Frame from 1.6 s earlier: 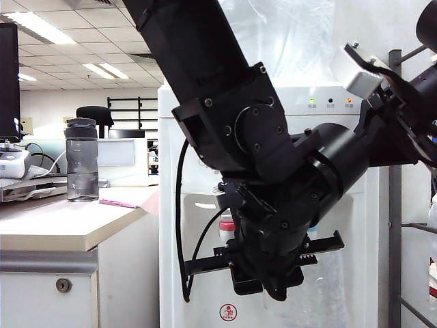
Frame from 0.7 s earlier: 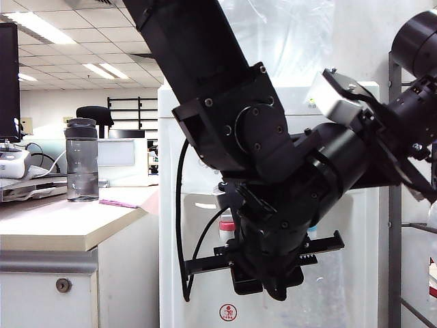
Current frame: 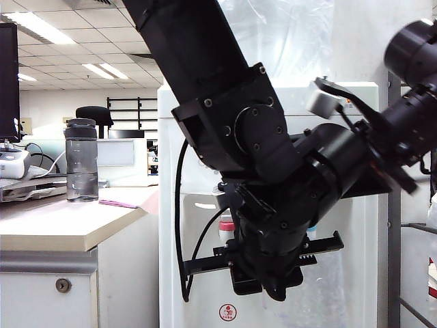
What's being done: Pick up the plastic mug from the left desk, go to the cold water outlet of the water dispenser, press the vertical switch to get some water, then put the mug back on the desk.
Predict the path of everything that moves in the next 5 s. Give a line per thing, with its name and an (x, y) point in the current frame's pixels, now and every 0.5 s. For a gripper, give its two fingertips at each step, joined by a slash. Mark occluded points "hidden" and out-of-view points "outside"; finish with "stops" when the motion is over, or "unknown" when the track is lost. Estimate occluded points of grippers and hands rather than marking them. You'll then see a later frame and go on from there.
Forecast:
robot's right gripper: (315, 199)/(315, 198) (320, 202)/(320, 202) (333, 173)/(333, 172) (334, 146)/(335, 146) (336, 148)/(337, 149) (336, 176)/(337, 177) (337, 189)/(338, 190) (322, 149)/(322, 149) (319, 122)/(319, 122) (341, 146)/(341, 146) (346, 176)/(346, 175)

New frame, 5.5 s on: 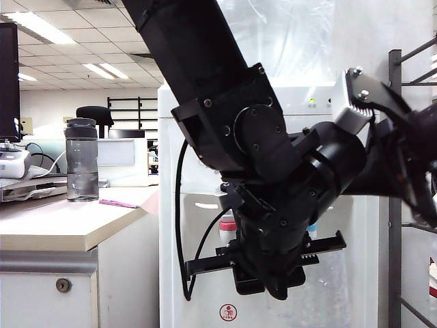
white lever of the blue tap: (313, 212) (313, 212) (313, 212) (313, 212) (313, 212) (314, 213) (315, 215) (315, 216) (314, 218) (313, 221) (312, 222)
robot's right gripper: (335, 188)/(335, 187) (321, 195)/(321, 195) (325, 194)/(326, 193) (328, 192)/(329, 192) (328, 204)/(329, 203) (326, 205)/(327, 205) (322, 211)/(322, 211) (321, 213)/(322, 212) (321, 216)/(322, 215) (324, 228)/(324, 227) (322, 225)/(322, 224)

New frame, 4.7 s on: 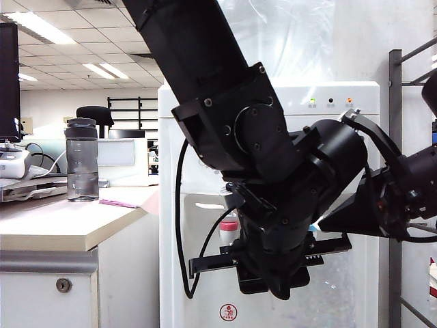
robot's right gripper: (323, 228)/(324, 227) (322, 224)/(322, 223) (321, 219)/(321, 218) (319, 214)/(320, 213) (320, 217)/(321, 217) (321, 218)/(321, 217) (321, 220)/(322, 220) stops

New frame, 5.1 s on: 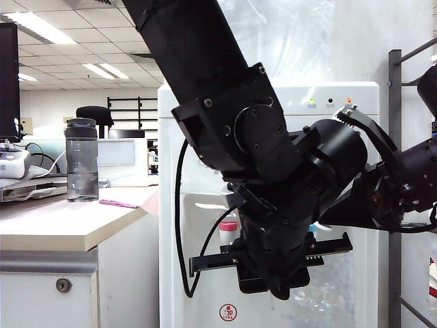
clear plastic mug: (318, 290) (318, 290) (318, 290) (319, 290) (322, 292) (324, 294) (325, 296) (327, 296) (342, 292) (353, 276) (355, 234)
white lever of the blue tap: (316, 222) (316, 220) hidden hidden (313, 212) (313, 212) (313, 212) (313, 212) (313, 212) hidden hidden
robot's left gripper: (268, 284)/(268, 284) (268, 284)/(268, 284) (268, 284)/(268, 284) (268, 284)/(269, 284) (273, 288)/(273, 288) (276, 290)/(277, 290) (277, 291)/(278, 291) (272, 294)/(273, 294) (281, 290)/(282, 290) (296, 273)/(296, 273) (299, 232)/(299, 232)
robot's right gripper: (321, 221)/(322, 221) (321, 217)/(322, 216) (324, 186)/(324, 185) (346, 170)/(346, 169) (360, 126)/(361, 126) (360, 114)/(361, 113) (358, 104)/(359, 103) (358, 102)/(358, 102) (360, 99)/(360, 99) (376, 98)/(376, 98) (376, 70)/(377, 70)

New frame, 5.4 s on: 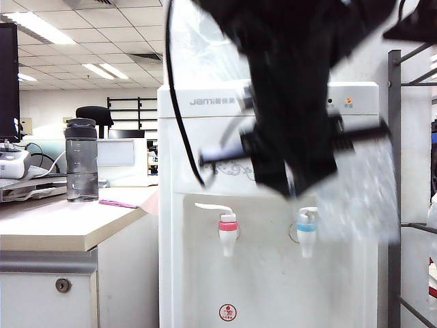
clear plastic mug: (352, 191) (333, 105) (298, 35) (211, 12) (77, 56) (73, 123) (70, 163) (75, 183) (72, 189) (69, 192) (63, 191)
robot's left gripper: (291, 194)/(292, 194) (275, 121)/(276, 121) (246, 43)/(247, 43) outside (29, 54)/(30, 54) (37, 124)/(38, 124) (25, 159)/(26, 159) (37, 181)/(38, 181) (35, 192)/(36, 192) (22, 196)/(33, 196) (13, 180)/(24, 180)
robot's right gripper: (388, 32)/(388, 32) (404, 6)/(405, 6) (404, 1)/(405, 1) outside outside outside outside stops

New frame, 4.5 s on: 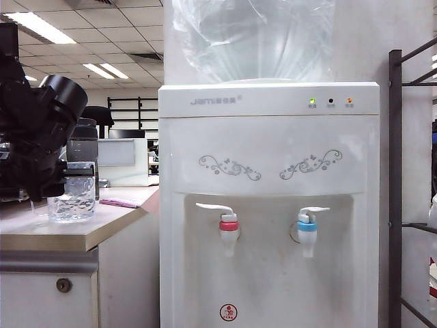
robot's left gripper: (22, 196)/(33, 196) (16, 182)/(27, 182) (4, 195)/(23, 196) (40, 23)/(40, 23) outside (4, 89)/(4, 89) outside stops

